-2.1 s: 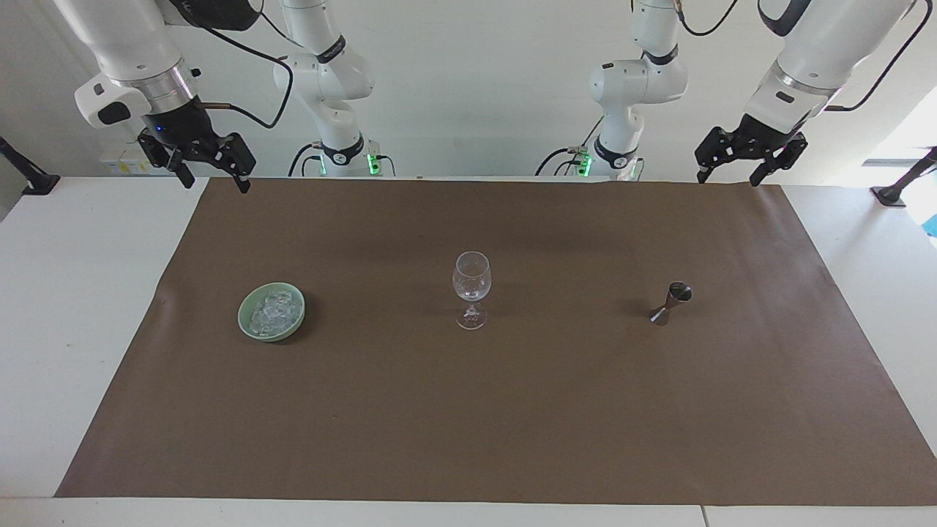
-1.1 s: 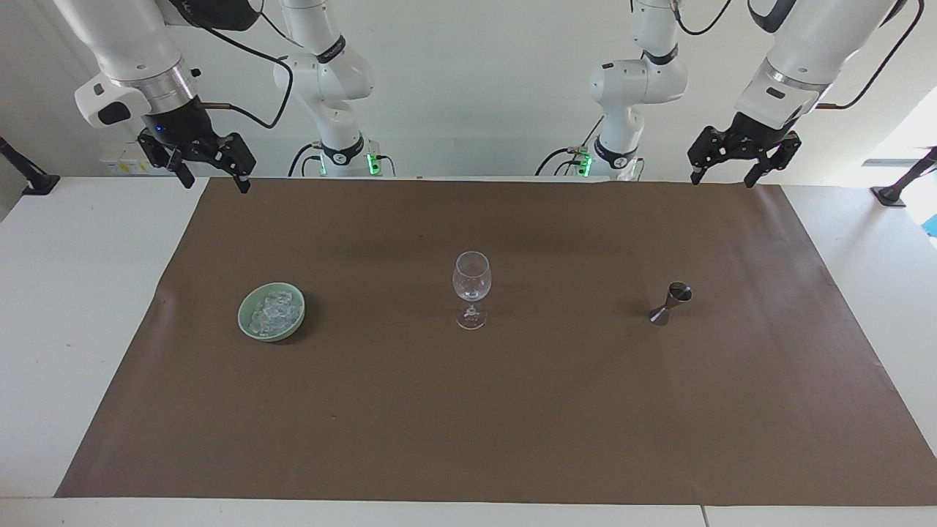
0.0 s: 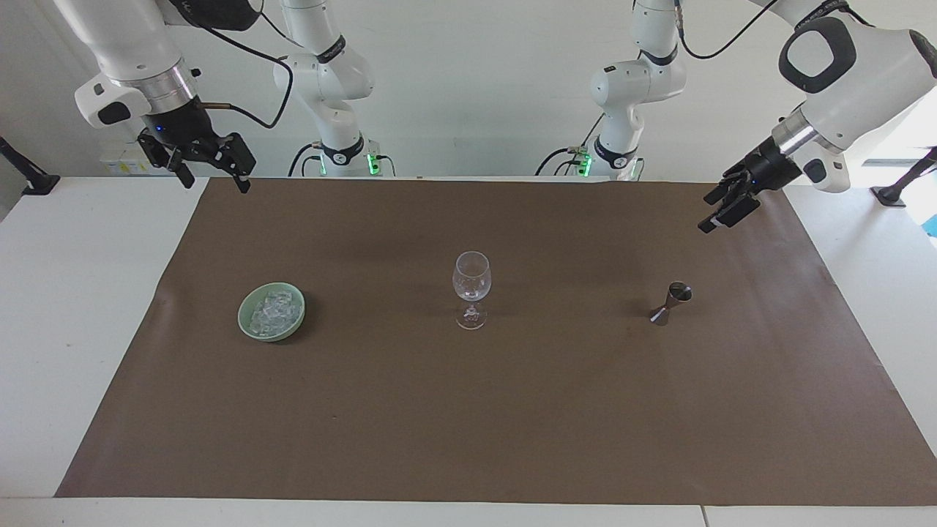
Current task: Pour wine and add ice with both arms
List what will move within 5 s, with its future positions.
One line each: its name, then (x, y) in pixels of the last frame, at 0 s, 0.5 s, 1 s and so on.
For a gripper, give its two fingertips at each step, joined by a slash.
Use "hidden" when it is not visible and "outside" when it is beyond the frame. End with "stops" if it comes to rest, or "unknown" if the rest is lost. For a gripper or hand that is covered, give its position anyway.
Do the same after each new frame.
robot's left gripper: (704, 227)/(708, 202) (719, 255)/(703, 220) (712, 268)/(690, 232) (720, 276)/(696, 240) (717, 288)/(693, 253) (701, 295)/(675, 263) (694, 304)/(665, 275) (683, 311)/(652, 283) (681, 318)/(648, 292) stops

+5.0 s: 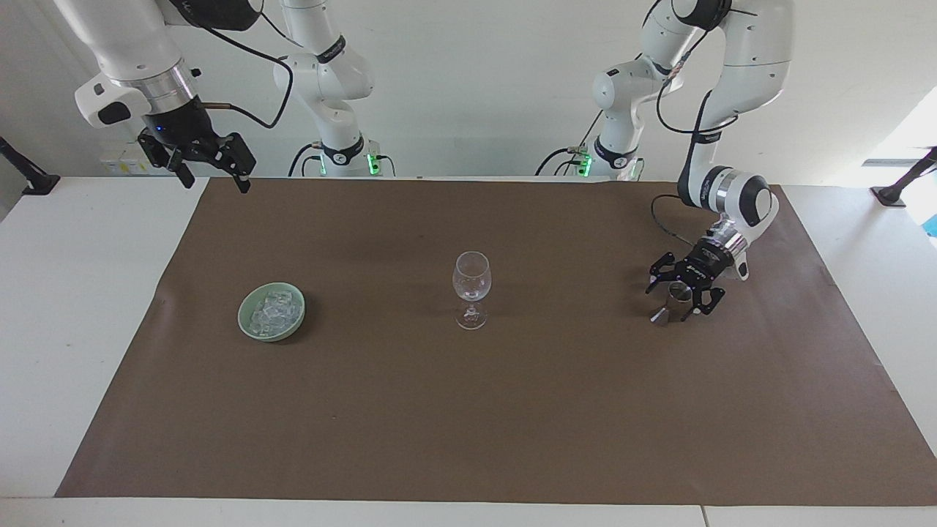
metal jigger: (671, 303) (671, 303) (670, 303) (668, 302) (668, 303) (646, 305) (605, 301) (554, 286) (508, 270) (499, 268) (495, 268)
robot's left gripper: (684, 320)/(650, 295) (681, 320)/(651, 297) (671, 316)/(659, 307) (669, 315)/(661, 309) (670, 317)/(662, 311) (646, 322)/(638, 315) (605, 318)/(596, 311) (556, 305)/(548, 298) (505, 285)/(499, 278) (499, 283)/(494, 277) (493, 280)/(488, 275)

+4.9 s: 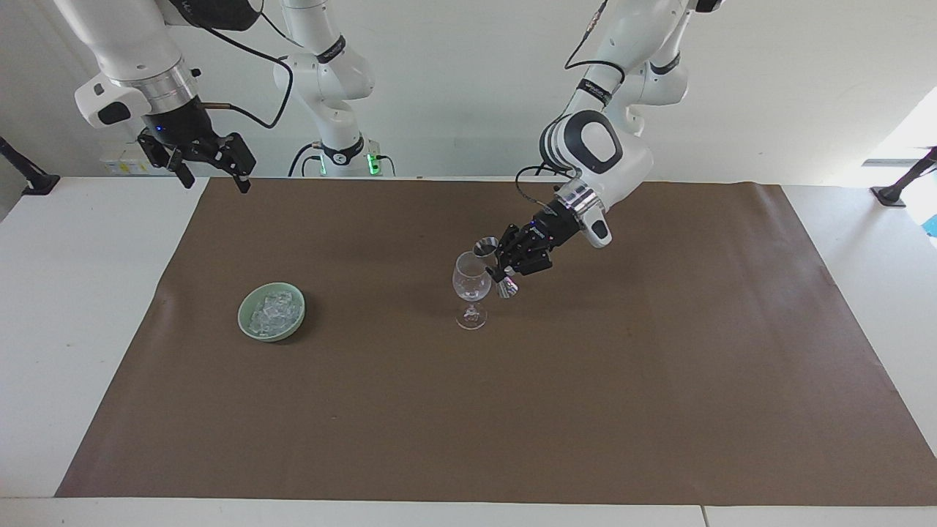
robot's left gripper: (494, 281)/(489, 276) (488, 280)/(484, 275) (492, 282)/(487, 278) (495, 284)/(492, 281) (500, 292)/(497, 289) (492, 289)/(490, 287) (493, 289)/(492, 288) stops

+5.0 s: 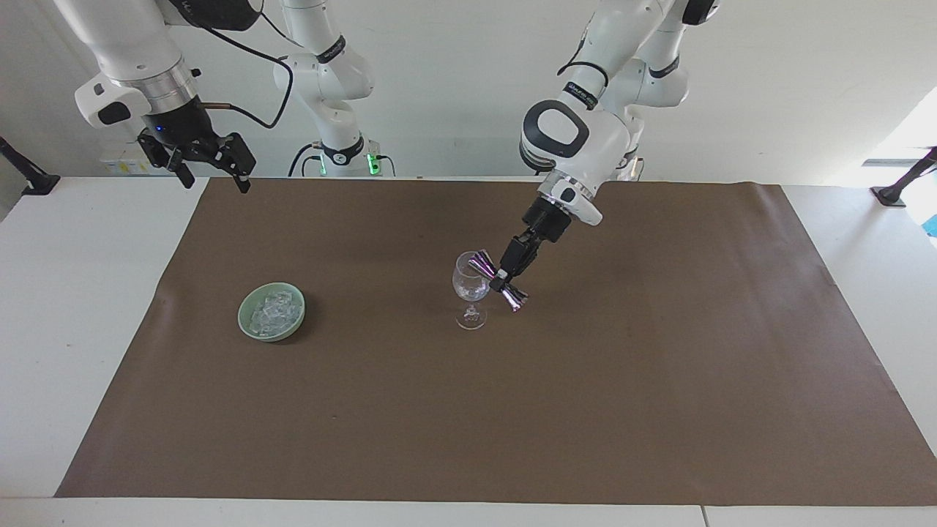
metal jigger: (498, 280) (499, 281) (499, 283) (499, 283) (499, 283) (499, 283) (500, 280) (502, 276) (510, 279) (534, 286) (566, 292)
robot's left gripper: (495, 291)/(497, 292) (495, 293)/(498, 294) (496, 293)/(499, 294) (496, 293)/(500, 295) (497, 293)/(500, 295) (496, 293)/(500, 295) (498, 292)/(501, 294) (501, 288)/(500, 287) (511, 293)/(506, 289) (542, 304)/(534, 300) (572, 309)/(563, 304)

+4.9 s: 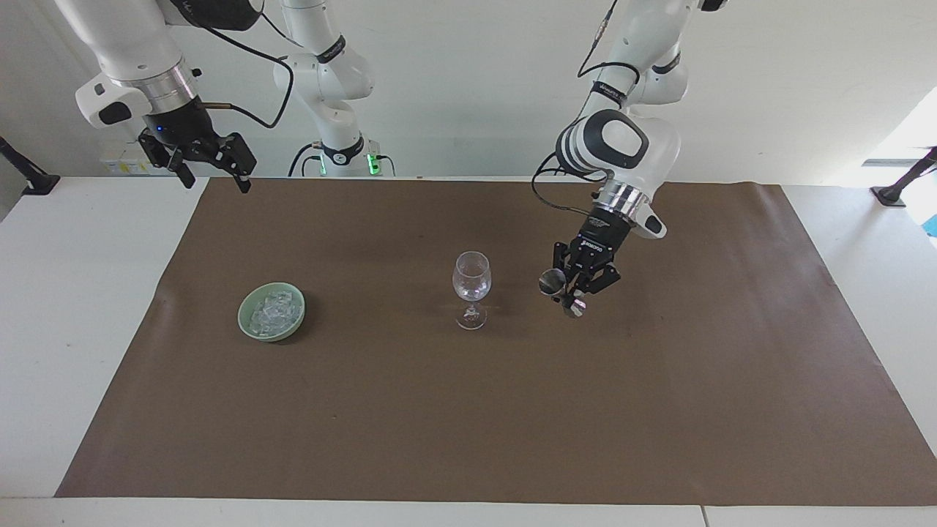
metal jigger: (561, 291) (590, 297) (637, 299) (679, 299) (680, 305) (673, 304) (667, 302) (663, 301) stops
robot's left gripper: (567, 309)/(558, 304) (595, 313)/(585, 307) (632, 317)/(622, 311) (676, 315)/(667, 308) (678, 322)/(670, 315) (671, 319)/(663, 312) (663, 316)/(655, 310) (667, 319)/(651, 306) (677, 323)/(648, 298) (681, 321)/(648, 294) (693, 319)/(662, 291)
robot's right gripper: (192, 184)/(244, 189) (191, 200)/(243, 204) (215, 248)/(262, 252) (232, 286)/(276, 290) (239, 306)/(281, 310) (244, 315)/(285, 319) (255, 312)/(289, 315) (265, 313)/(277, 315) (262, 310)/(274, 312) (259, 306)/(271, 307) (265, 300)/(277, 301)

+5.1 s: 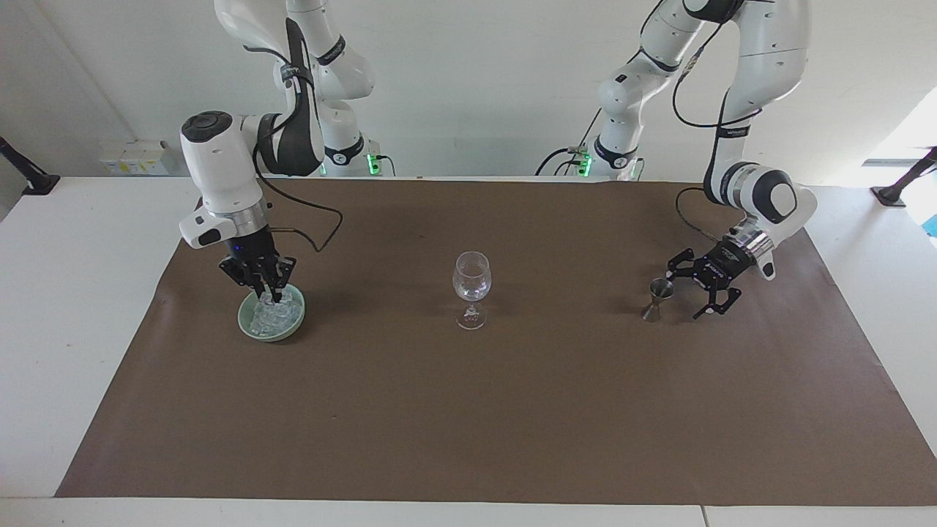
clear ice cube: (266, 297) (258, 276) (273, 275) (302, 278) (343, 285) (394, 280) (440, 271) (468, 263) stops
robot's left gripper: (696, 318)/(665, 290) (732, 313)/(706, 284) (752, 309)/(735, 281) (754, 295)/(756, 274) (729, 260)/(756, 247) (724, 226)/(766, 220) (720, 190)/(772, 187) (722, 190)/(772, 189) (724, 181)/(775, 182) stops
robot's right gripper: (264, 299)/(277, 300) (255, 277)/(268, 278) (262, 275)/(275, 275) (298, 279)/(311, 278) (340, 286)/(353, 286) (390, 286)/(402, 287) (442, 270)/(453, 271) (475, 267)/(486, 268) (487, 265)/(497, 267) (481, 258)/(491, 260) (472, 261)/(482, 263)

